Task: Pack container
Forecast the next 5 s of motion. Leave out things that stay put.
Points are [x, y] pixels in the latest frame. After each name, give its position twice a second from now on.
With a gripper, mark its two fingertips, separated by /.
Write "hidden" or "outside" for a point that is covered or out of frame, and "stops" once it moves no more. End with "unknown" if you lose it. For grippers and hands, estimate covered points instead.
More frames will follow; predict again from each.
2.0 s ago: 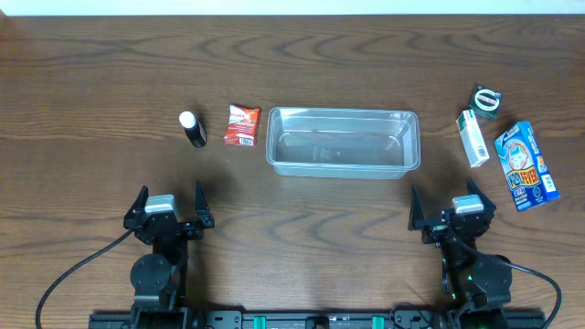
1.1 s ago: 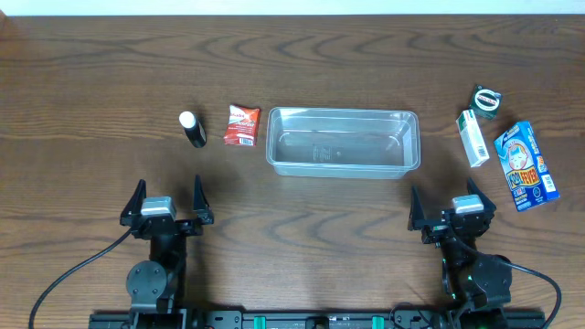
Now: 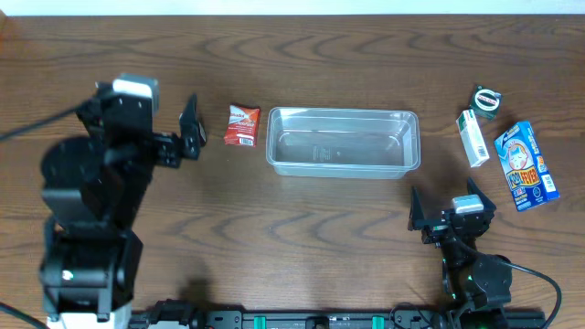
dark bottle with white cap: [193, 129] [193, 129] [193, 129] [193, 129] [193, 129] [193, 129] [193, 129] [193, 129] [195, 127] [210, 120] [225, 113]
robot's left gripper: [126, 81]/[192, 95] [126, 60]/[194, 77] [131, 70]/[192, 72] [136, 86]/[186, 72] [150, 103]/[194, 91] [161, 119]/[201, 108] [170, 125]/[202, 117] [177, 123]/[198, 118] [181, 122]/[194, 119] [177, 122]/[190, 119] [204, 93]/[218, 93]

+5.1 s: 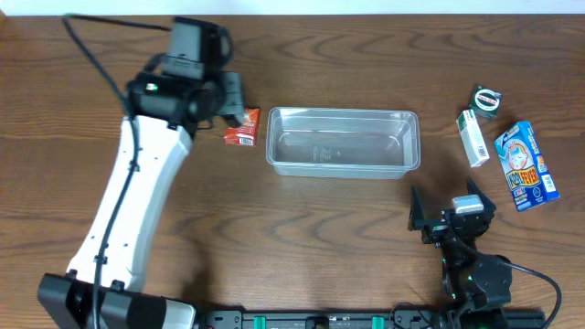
dark bottle with white cap: [229, 111] [259, 115] [277, 120] [276, 124] [277, 129] [276, 131] [275, 133] stops
clear plastic container: [343, 143] [343, 143] [342, 143] [341, 143] [339, 143] [338, 143] [336, 143] [335, 143] stops
robot's left gripper: [222, 89]/[235, 89] [268, 84]/[281, 87] [273, 100]/[285, 101] [269, 104]/[281, 104] [270, 110]/[282, 110] [270, 114]/[281, 115] [270, 119]/[280, 119] [271, 121]/[281, 122] [266, 122]/[285, 123] stops

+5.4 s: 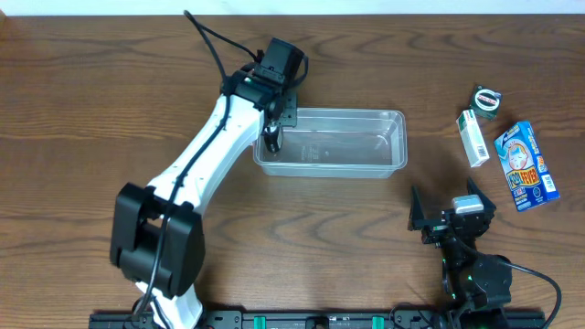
robot's left gripper: [262, 109]/[285, 110] [226, 106]/[251, 105] [221, 113]/[222, 113] [227, 137]/[228, 137] [244, 136]/[245, 136] [251, 137]/[252, 136] [253, 135]/[253, 135] [260, 134]/[260, 134] [237, 121]/[260, 120] [203, 109]/[246, 110] [162, 113]/[205, 107]

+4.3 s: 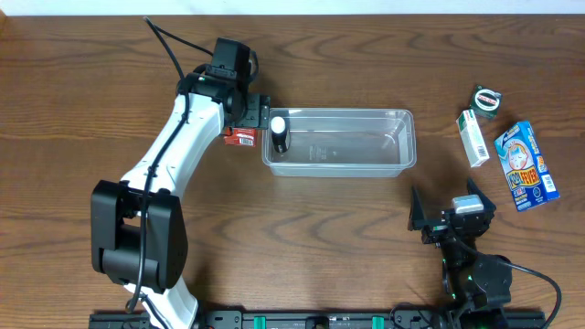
robot's left gripper: [224, 112]/[262, 115] [173, 111]/[216, 107] [161, 113]/[204, 107] [167, 116]/[210, 109] [172, 120]/[214, 112] [204, 116]/[244, 116] [207, 119]/[247, 120] stops
robot's right gripper: [415, 188]/[465, 180] [415, 188]/[465, 180] [415, 188]/[466, 180] [443, 168]/[500, 168] [517, 124]/[581, 137] [518, 113]/[574, 117] [531, 133]/[573, 141] [528, 143]/[561, 148] [516, 155]/[539, 156] [525, 156]/[536, 157] [528, 156]/[535, 157]

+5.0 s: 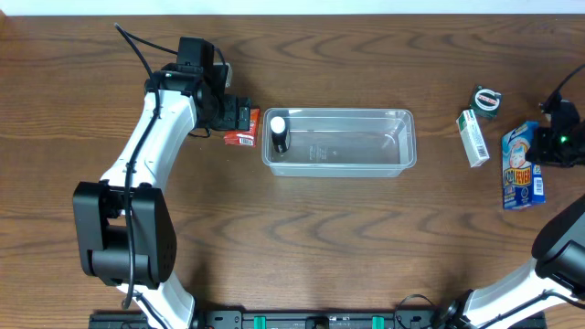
blue Kool Fever box: [523, 165] [501, 122] [430, 105] [377, 109] [362, 136] [367, 146] [369, 153] [370, 155] stops
robot's right gripper: [528, 156]/[535, 157] [508, 117]/[514, 117] [443, 77]/[450, 73] [368, 103]/[371, 99] [362, 125]/[363, 121] [371, 140]/[371, 135] [374, 149]/[374, 144] [375, 158]/[376, 138] [368, 152]/[369, 146] [364, 149]/[364, 149] [367, 159]/[367, 159]

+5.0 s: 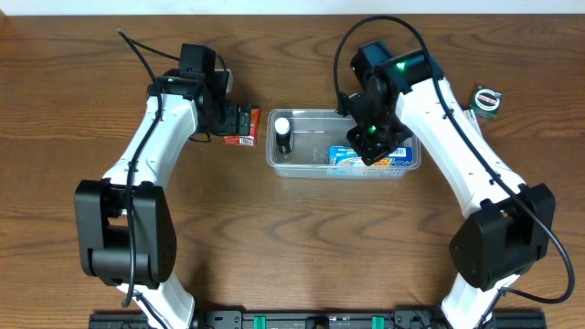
clear plastic container: [344, 143] [344, 143] [342, 132] [340, 121] [338, 115] [338, 115] [339, 116] [342, 122] [346, 128] stops
blue Kool Fever box: [370, 159] [370, 159] [371, 142] [372, 126] [370, 116] [370, 116] [371, 118] [373, 127] [376, 135] [377, 141] [371, 136]
robot's right gripper: [367, 159]/[367, 159] [365, 172]/[365, 172] [362, 162]/[362, 162] [359, 140]/[361, 138] [361, 142]/[361, 142] [367, 119]/[367, 119] [375, 112]/[375, 112] [371, 123]/[371, 123] [378, 140]/[378, 140] [375, 146]/[375, 146] [375, 131]/[375, 131]

